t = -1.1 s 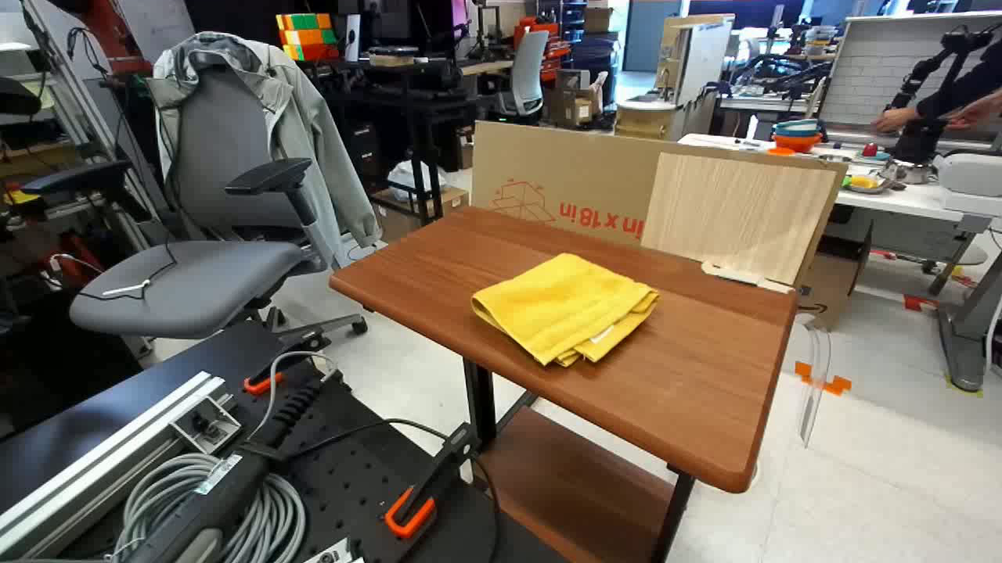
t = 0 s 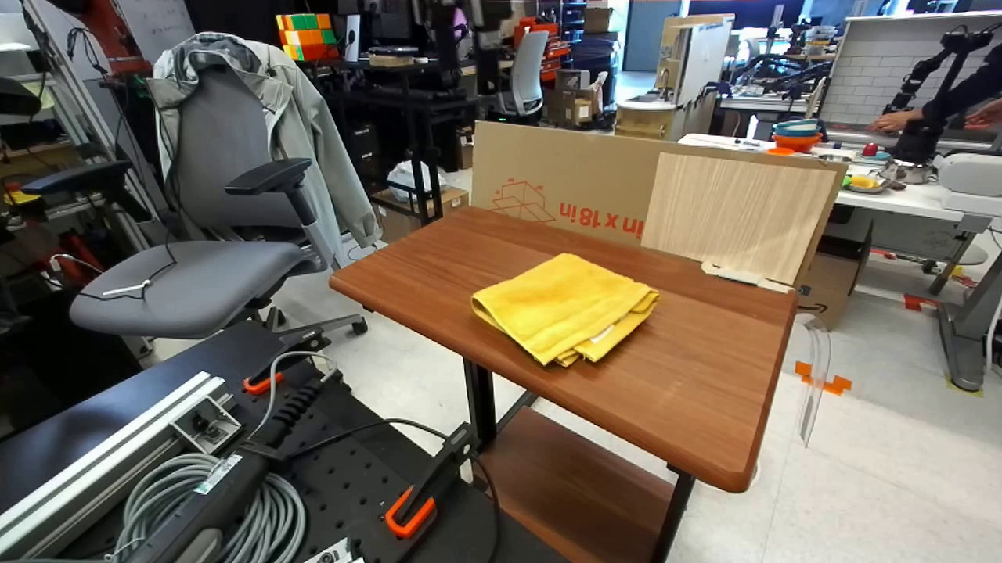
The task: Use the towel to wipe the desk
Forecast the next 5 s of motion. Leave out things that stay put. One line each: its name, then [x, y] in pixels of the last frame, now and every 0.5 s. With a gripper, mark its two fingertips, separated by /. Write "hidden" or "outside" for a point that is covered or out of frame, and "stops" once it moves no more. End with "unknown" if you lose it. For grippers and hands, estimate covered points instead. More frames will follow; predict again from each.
yellow towel: [565, 308] [565, 308] [565, 308] [562, 307] [557, 305] [622, 327] [686, 349] [678, 344] [603, 267] [616, 269] [657, 285]
gripper: [491, 79]/[455, 71] [542, 120]/[506, 106] [528, 164]/[514, 140] [574, 294]/[579, 262] [552, 336]/[560, 304] [554, 332]/[564, 300] [659, 388]/[682, 342] [648, 386]/[671, 339] [575, 292]/[591, 259] [602, 297]/[617, 264] [640, 318]/[660, 283]

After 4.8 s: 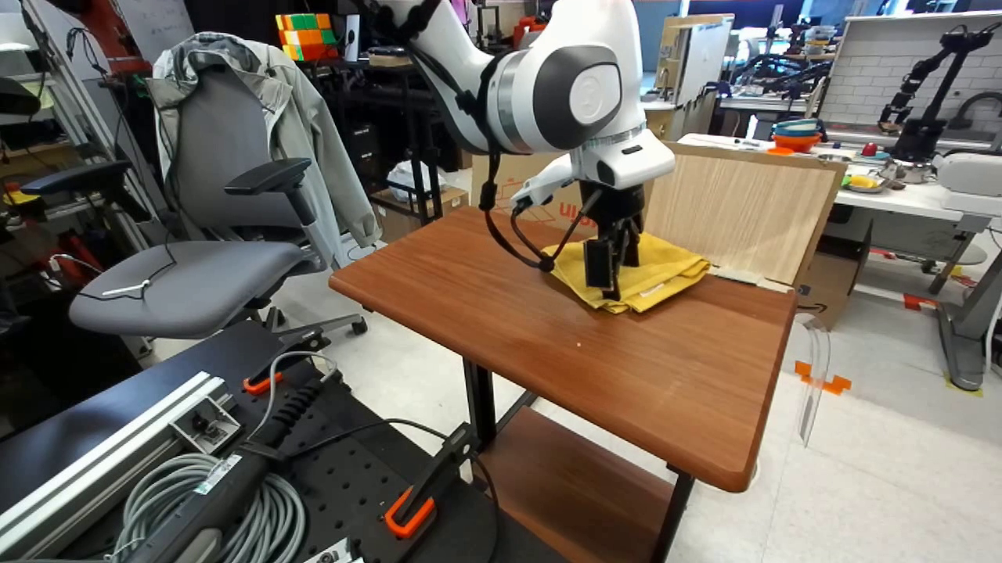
yellow towel: [628, 271] [682, 300] [662, 307] [569, 289] [452, 266] [453, 257] [546, 249] [533, 226] [475, 215] [499, 237] [539, 262]
gripper: [614, 302]/[631, 269] [676, 350]/[699, 313] [687, 380]/[706, 338] [576, 334]/[579, 298] [451, 303]/[447, 274] [462, 284]/[454, 256] [572, 286]/[567, 254] [549, 263]/[546, 232] [466, 243]/[468, 212] [486, 262]/[495, 228] [541, 326]/[556, 285]

